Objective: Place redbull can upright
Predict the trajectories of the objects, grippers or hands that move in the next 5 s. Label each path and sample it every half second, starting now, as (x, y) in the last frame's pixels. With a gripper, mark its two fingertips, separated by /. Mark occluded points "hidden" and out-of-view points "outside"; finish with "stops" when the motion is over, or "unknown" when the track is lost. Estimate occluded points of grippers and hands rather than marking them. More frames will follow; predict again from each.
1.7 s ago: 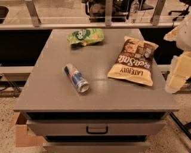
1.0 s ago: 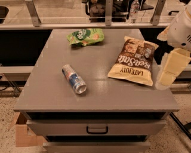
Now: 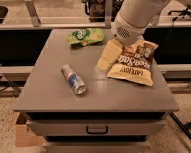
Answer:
blue and silver Red Bull can: (73, 79) (75, 79) (75, 79) (75, 79) (75, 79) (75, 79) (75, 79) (75, 79) (71, 74) (67, 68) (62, 69)
robot gripper with yellow fingers: (99, 72)/(129, 40) (99, 73)/(129, 42) (90, 73)/(124, 48) (76, 71)/(116, 56) (65, 72)/(108, 60) (57, 73)/(100, 62) (48, 75)/(91, 65) (59, 79)/(81, 71) (60, 72)/(73, 66) (54, 65)/(66, 59) (50, 66)/(59, 59)

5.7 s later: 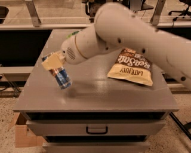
blue and silver Red Bull can: (56, 71) (70, 59) (75, 51) (77, 47) (78, 50) (79, 54) (79, 56) (82, 60) (83, 63) stops
robot gripper with yellow fingers: (44, 66)/(50, 57) (61, 54)/(69, 48) (67, 47)/(77, 38) (67, 46)/(78, 34) (68, 49)/(79, 38) (69, 52)/(80, 42) (70, 53)/(82, 43) (73, 56)/(85, 48) (74, 60)/(87, 51) (76, 67)/(98, 54) (79, 74)/(110, 57)

